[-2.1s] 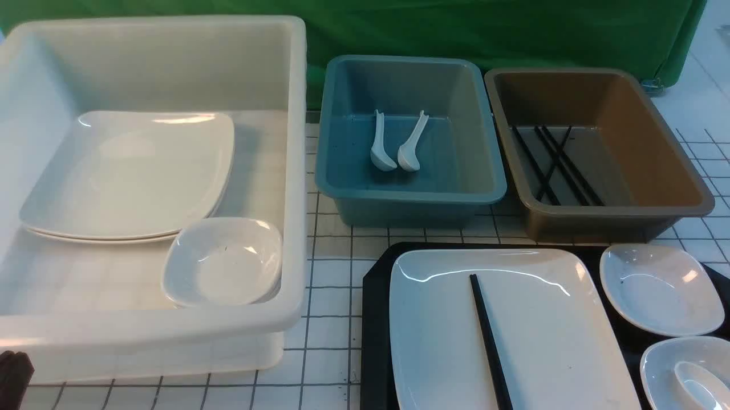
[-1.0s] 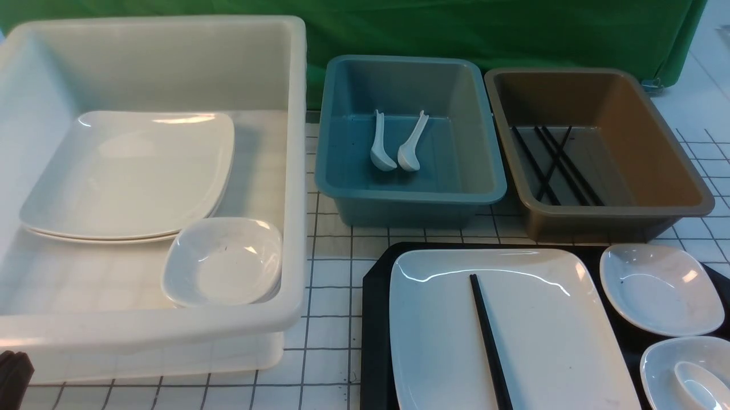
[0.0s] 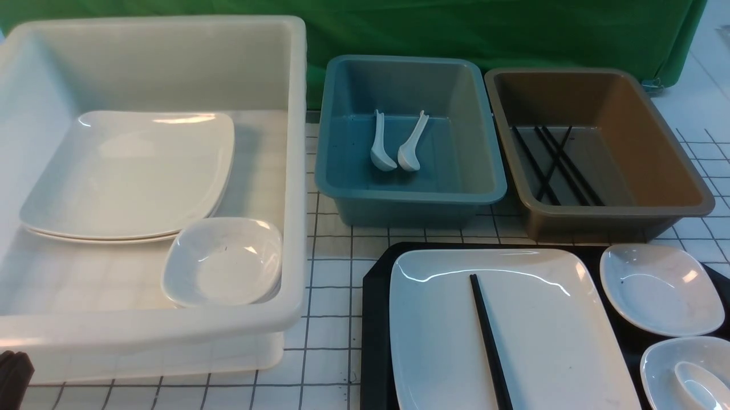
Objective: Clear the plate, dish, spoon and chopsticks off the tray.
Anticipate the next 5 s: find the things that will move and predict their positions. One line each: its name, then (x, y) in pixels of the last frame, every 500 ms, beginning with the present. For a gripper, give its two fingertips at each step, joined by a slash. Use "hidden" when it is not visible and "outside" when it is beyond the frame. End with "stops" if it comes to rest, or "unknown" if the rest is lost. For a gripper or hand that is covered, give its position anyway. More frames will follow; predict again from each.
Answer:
white soup spoon: (707, 388) (707, 388) (707, 388) (702, 386) (697, 384) (699, 383) (702, 383) (610, 241) (494, 64) (429, 150) (441, 151)
robot's right gripper: outside outside outside outside outside outside outside (683, 240)/(696, 238) (479, 33)/(491, 34) (409, 105)/(450, 103) (518, 123)/(521, 122)

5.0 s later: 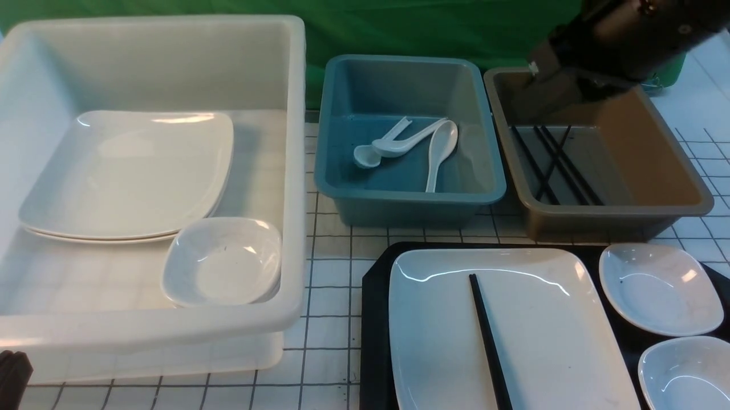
black chopsticks: (492, 345) (492, 345) (492, 345) (512, 332) (599, 292) (598, 150) (587, 113) (569, 146) (559, 165) stops
robot's left gripper: (16, 364)/(17, 364) (16, 364)/(17, 364) (16, 364)/(17, 364) (16, 364)/(17, 364) (16, 364)/(17, 364) (16, 364)/(17, 364) (16, 364)/(17, 364) (16, 364)/(17, 364) (16, 364)/(17, 364) (16, 364)/(17, 364) (34, 351)/(34, 350)
robot's right gripper: (518, 123)/(521, 122) outside/(537, 397) outside/(527, 402) outside (588, 307)/(601, 303) (616, 88)/(628, 89) (558, 152)/(585, 152) (681, 88)/(682, 88) outside outside outside

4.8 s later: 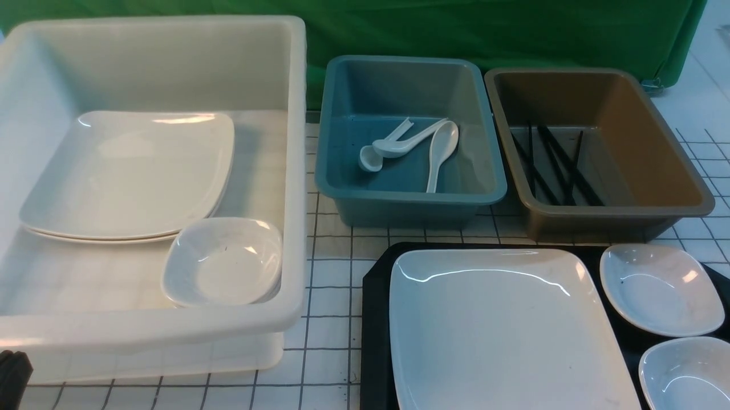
robot's left gripper: (16, 364)/(17, 364) (18, 328)/(17, 327) outside (240, 146)/(244, 143) outside outside outside outside outside outside outside/(459, 405)

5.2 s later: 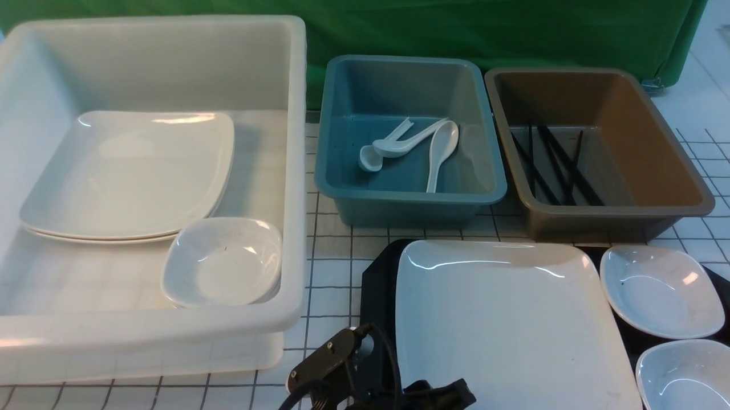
large white square plate: (514, 333) (522, 328) (543, 328) (579, 313) (545, 208) (447, 90) (142, 88) (81, 128) (110, 121) (122, 135) (132, 150)
small white dish: (696, 385) (698, 385) (701, 393) (717, 399) (715, 402) (705, 404) stops
small white dish: (662, 292) (668, 290) (676, 291) hidden hidden (648, 309) stops
robot's left gripper: outside/(457, 407) outside/(450, 408) (467, 399)/(469, 398) (478, 385)/(480, 384) (490, 345)/(492, 343) (293, 111)/(294, 108) (28, 153)/(29, 151) outside (15, 135)/(16, 133) (39, 171)/(40, 169) (29, 194)/(43, 182)

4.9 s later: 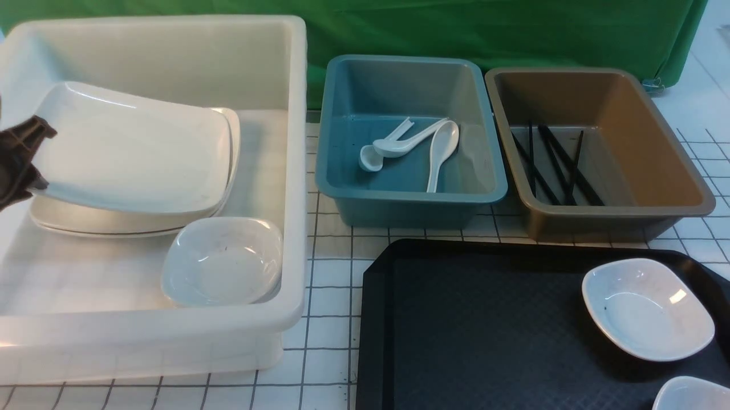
large white square plate: (131, 148) (139, 165) stops
small white dish: (705, 404) (705, 404) (705, 404) (705, 404) (705, 404) (705, 404) (705, 404) (705, 404) (516, 55) (141, 149) (182, 254)
robot's left gripper: (30, 188)/(40, 179) (20, 202)/(57, 182) (38, 120)/(40, 119) (417, 262)/(420, 262) (621, 393)/(666, 407) (633, 401)/outside outside (672, 409)/(673, 409) (435, 18)/(436, 18) (81, 152)/(82, 151) (139, 252)/(140, 252)

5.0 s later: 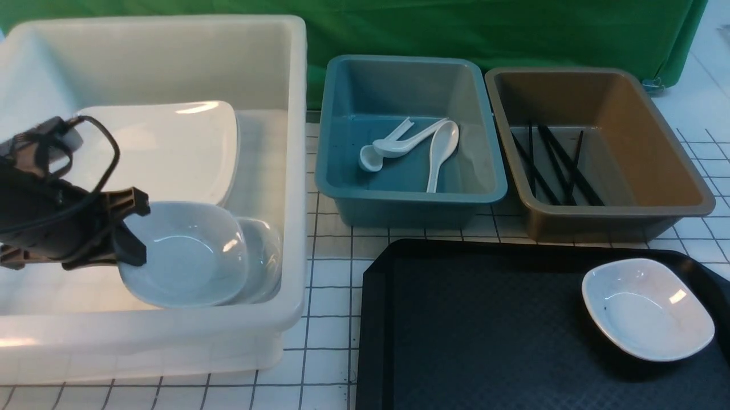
small white dish: (182, 254) (197, 249) (214, 259) stops
small white dish: (648, 309) (648, 309) (648, 309) (648, 309) (648, 309) (648, 309) (648, 309) (547, 214) (422, 96) (307, 77) (206, 207)
robot's left gripper: (139, 252)/(140, 252) (156, 244)/(157, 244) (140, 248)/(171, 245) (162, 157)/(193, 146) (476, 240)/(478, 240) (567, 301)/(601, 302) (573, 304)/(611, 299) (596, 301)/(603, 299) (570, 69)/(572, 69) (156, 58)/(158, 58) (130, 212)/(132, 212)

